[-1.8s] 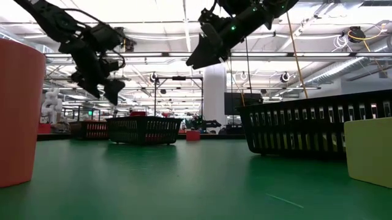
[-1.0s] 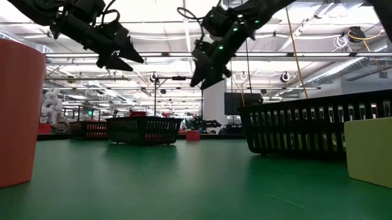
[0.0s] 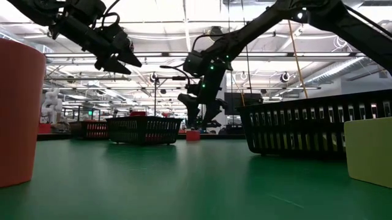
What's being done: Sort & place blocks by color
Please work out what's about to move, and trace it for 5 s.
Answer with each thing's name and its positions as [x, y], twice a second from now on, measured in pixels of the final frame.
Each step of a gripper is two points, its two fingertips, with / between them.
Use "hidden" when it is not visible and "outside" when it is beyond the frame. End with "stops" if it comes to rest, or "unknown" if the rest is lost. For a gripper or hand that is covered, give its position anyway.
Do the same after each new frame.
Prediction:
red block: [193, 136] [194, 136] [195, 135] [203, 135] [213, 136] [223, 136] [223, 136] [224, 136] [206, 114] [174, 86] [167, 103]
robot's right gripper: [192, 125]/[205, 125] [204, 135]/[216, 132] [186, 122]/[199, 122] [193, 134]/[207, 133] [209, 134]/[222, 132] [210, 114]/[224, 114] [222, 118]/[238, 116] [224, 140]/[240, 140] [219, 136]/[224, 136] [166, 75]/[170, 81] [155, 99]/[160, 106]

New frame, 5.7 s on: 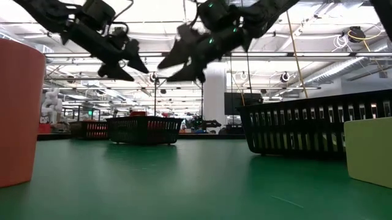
robot's left gripper: [134, 80]/[148, 73] [148, 102]/[164, 99] [148, 128]/[165, 129] [146, 129]/[163, 133] [150, 137]/[162, 139] [152, 136]/[158, 137] [157, 99]/[161, 99] [149, 91]/[153, 92] [136, 122]/[146, 124] [139, 136]/[151, 138] [140, 136]/[151, 138]
robot's right gripper: [158, 71]/[167, 83] [190, 35]/[196, 46] [222, 34]/[229, 42] [227, 35]/[234, 44] [227, 33]/[234, 42] stops

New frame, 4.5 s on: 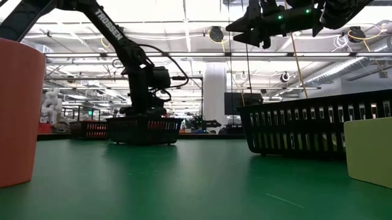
red block: hidden hidden hidden [151, 100] [136, 104] [135, 111] hidden hidden hidden hidden hidden
salmon pink cylinder block: [13, 112] [13, 112] [13, 112] [13, 112] [13, 112] [13, 112] [13, 112] [13, 112] [13, 112] [13, 112] [26, 116]
robot's left gripper: [139, 136]/[151, 138] [140, 136]/[151, 138] [145, 137]/[150, 139] [149, 105]/[154, 105] [135, 108]/[138, 109] [126, 110]/[135, 112] [122, 92]/[126, 80] [108, 46]/outside [56, 70]/outside [68, 108]/outside [85, 145]/outside
robot's right gripper: [226, 29]/[233, 38] [227, 31]/[234, 40] [227, 31]/[234, 40] [227, 32]/[234, 41] [227, 34]/[234, 43] [226, 32]/[234, 41] [227, 35]/[234, 44] [228, 26]/[234, 38] [226, 13]/[229, 31] [228, 10]/[229, 30] [230, 17]/[231, 36]

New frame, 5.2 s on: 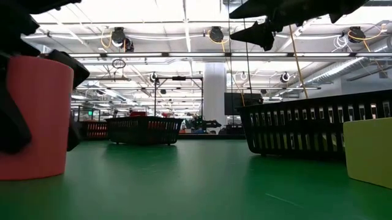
salmon pink cylinder block: [34, 118] [66, 99] [97, 80] [109, 79] [91, 103] [89, 117] [90, 127] stops
robot's left gripper: [77, 145]/[25, 144] [140, 104]/[131, 96] [154, 67]/[158, 63] [100, 85]/[105, 86] [87, 105]/[92, 108] [78, 113]/[88, 122] [81, 106]/[91, 113] [120, 84]/[127, 82] [146, 57]/[149, 48] [152, 37]/[154, 25] [150, 36]/[151, 23]
robot's right gripper: [230, 17]/[231, 36] [230, 16]/[231, 36] [231, 19]/[232, 37] [231, 19]/[232, 37] [231, 19]/[232, 37] [231, 19]/[232, 37] [231, 19]/[232, 37] [229, 39]/[229, 57] [222, 19]/[218, 39] [260, 61]/[242, 73] [331, 5]/[291, 54]

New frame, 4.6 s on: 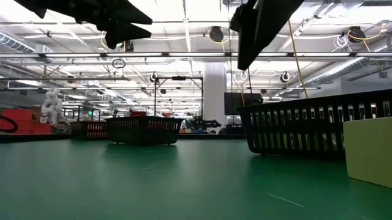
light green block: [375, 152] [375, 152] [375, 152] [375, 152] [373, 141] [354, 86] [336, 57] [348, 126] [350, 139] stops
robot's left gripper: [152, 35]/[153, 23] [150, 34]/[150, 21] [142, 23]/[140, 6] [130, 12]/outside [129, 11]/outside [129, 11]/outside [129, 11]/outside [129, 11]/outside [131, 13]/outside [155, 12]/[154, 6] [161, 8]/[161, 8]
robot's right gripper: [265, 52]/[247, 71] outside/[299, 48] outside/[334, 97] outside/[334, 110] outside/[367, 149] [361, 62]/[323, 71] [354, 50]/[337, 52] [367, 79]/[337, 76] [266, 8]/[262, 18] [225, 32]/[225, 32] [238, 12]/[238, 12]

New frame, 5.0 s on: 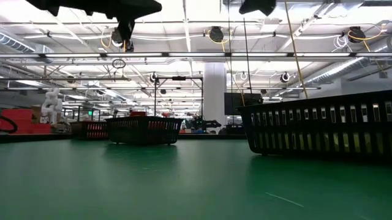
robot's left gripper: [161, 8]/[161, 8] outside outside [89, 14]/[89, 14] [80, 31]/[80, 31] [86, 46]/[86, 46] [93, 53]/[93, 53] [94, 63]/[93, 62] stops
robot's right gripper: [238, 12]/[238, 12] outside outside [303, 6]/[303, 6] [303, 41]/[303, 41] [311, 59]/[311, 59] [308, 68]/[308, 68] [304, 78]/[304, 78] stops

